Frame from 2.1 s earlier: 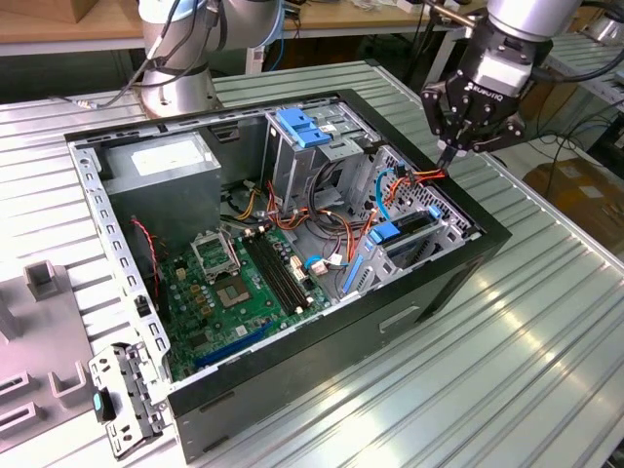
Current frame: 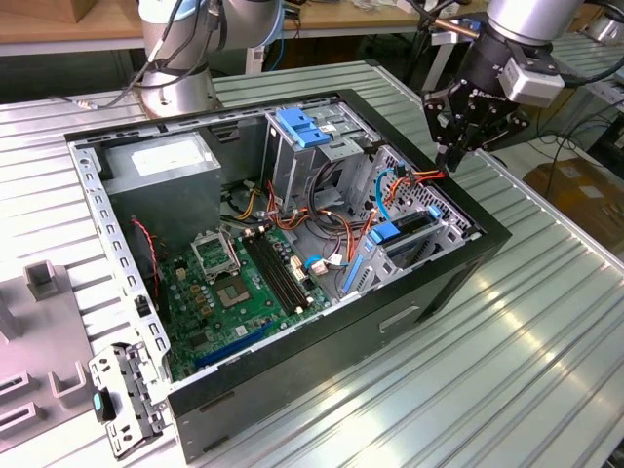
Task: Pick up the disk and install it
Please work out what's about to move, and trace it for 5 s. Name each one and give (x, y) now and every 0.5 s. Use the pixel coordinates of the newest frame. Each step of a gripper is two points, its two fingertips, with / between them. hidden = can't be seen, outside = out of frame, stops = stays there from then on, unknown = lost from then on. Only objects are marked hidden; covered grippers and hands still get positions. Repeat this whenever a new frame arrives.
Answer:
gripper: (440, 162)/(450, 164) (443, 166)/(453, 167) (440, 167)/(455, 168) (439, 168)/(454, 169) (439, 169)/(454, 169) (446, 170)/(451, 170) (449, 169)/(454, 169) (444, 172)/(448, 172) (442, 173)/(447, 173) stops

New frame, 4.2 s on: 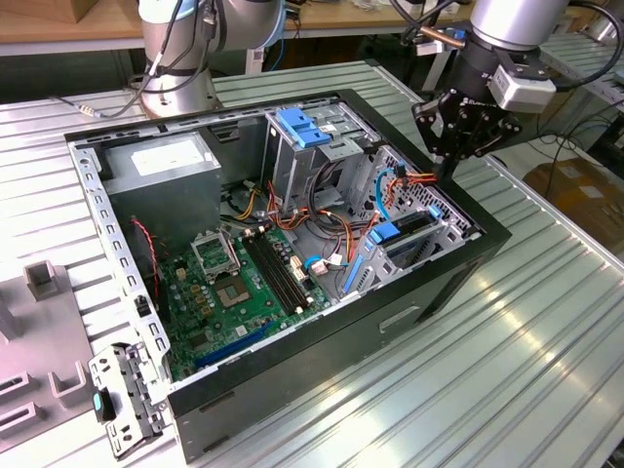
black SATA power connector: (439, 177) (438, 178) (437, 179) (436, 180) (434, 182) (432, 183) (431, 184) (429, 185) (428, 186) stops
gripper: (440, 173)/(445, 174) (440, 174)/(445, 175) (440, 175)/(445, 176) (440, 177)/(445, 178) (439, 177)/(444, 179) (434, 180)/(439, 181) (433, 181)/(438, 182) (433, 182)/(438, 184) stops

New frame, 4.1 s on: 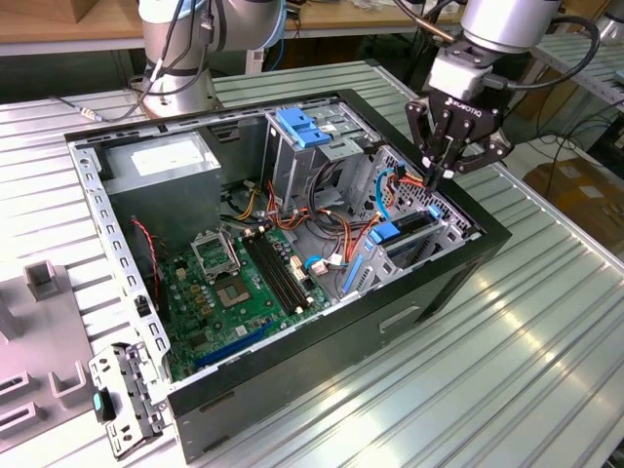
black SATA power connector: (428, 186) (427, 187) (426, 189) (424, 190) (423, 191) (421, 192) (419, 193) (417, 194) (416, 197) (414, 200) (413, 203)
gripper: (432, 183)/(437, 185) (431, 183)/(435, 186) (430, 184)/(434, 187) (430, 184)/(433, 187) (430, 184)/(433, 187) (430, 184)/(433, 187) (429, 185)/(433, 188) (425, 187)/(428, 190) (419, 193)/(422, 196) (419, 197)/(423, 200) (417, 200)/(421, 203)

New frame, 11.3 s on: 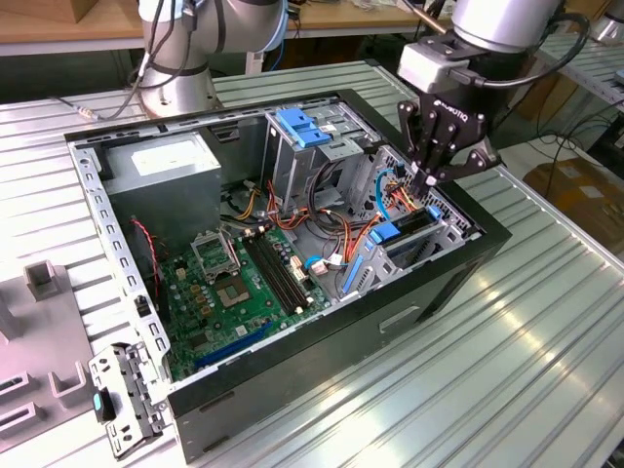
gripper: (421, 192)/(422, 192) (412, 189)/(413, 190) (400, 166)/(401, 166) (396, 159)/(396, 160) (393, 161)/(397, 163) (393, 161)/(401, 166) (395, 159)/(403, 162) (396, 164)/(405, 167) (395, 169)/(408, 174) (400, 175)/(403, 176) (400, 176)/(404, 177)

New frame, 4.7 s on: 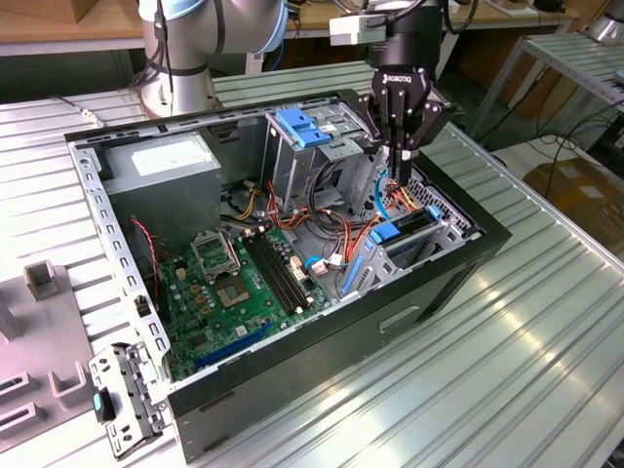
blue SATA cable connector: (398, 174) (399, 175) (400, 177) (403, 182) (402, 185) (399, 187) (394, 188) (392, 190) (395, 194) (397, 198) (400, 201)
gripper: (400, 176)/(404, 177) (400, 176)/(404, 177) (403, 179)/(407, 181) (407, 185)/(411, 186) (402, 186)/(406, 187) (402, 189)/(405, 190) (396, 189)/(400, 191) (395, 191)/(398, 194) (397, 195)/(401, 198) (407, 209)/(411, 211) (405, 208)/(409, 211)

